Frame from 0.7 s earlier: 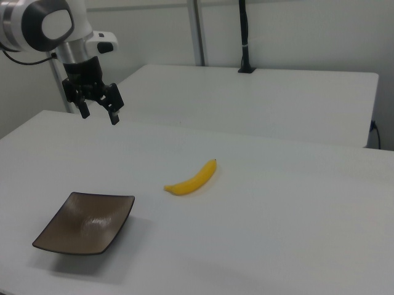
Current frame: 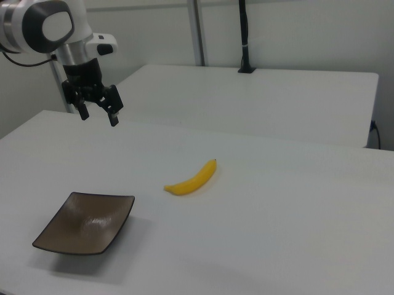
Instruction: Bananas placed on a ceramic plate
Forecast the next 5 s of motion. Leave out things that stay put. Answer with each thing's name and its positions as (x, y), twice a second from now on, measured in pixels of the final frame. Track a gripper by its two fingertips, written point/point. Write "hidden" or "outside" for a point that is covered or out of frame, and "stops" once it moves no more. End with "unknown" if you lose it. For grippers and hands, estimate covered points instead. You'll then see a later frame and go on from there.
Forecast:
yellow banana: (195, 181) (195, 181) (195, 181) (195, 181) (195, 181) (195, 181) (195, 181) (193, 180) (189, 173) (162, 174) (111, 183)
gripper: (115, 125)/(88, 119) (117, 121)/(91, 116) (149, 110)/(125, 102) (176, 128)/(157, 117) (195, 152)/(177, 141) (201, 170)/(183, 160) (206, 180)/(188, 170) (205, 184)/(193, 178) (202, 182)/(196, 179) (176, 170)/(170, 167) (122, 185)/(115, 182)

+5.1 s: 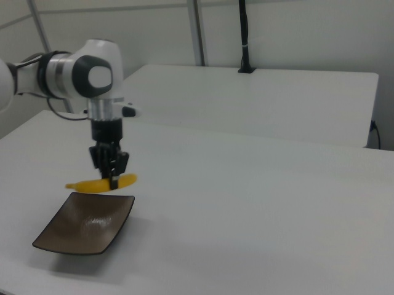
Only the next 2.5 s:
yellow banana: (102, 184) (95, 204) (88, 224) stops
gripper: (116, 188)/(109, 186) (96, 207)/(89, 205) (101, 205)/(84, 200) (103, 160)/(81, 155) (96, 127)/(72, 119) (113, 120)/(87, 114)

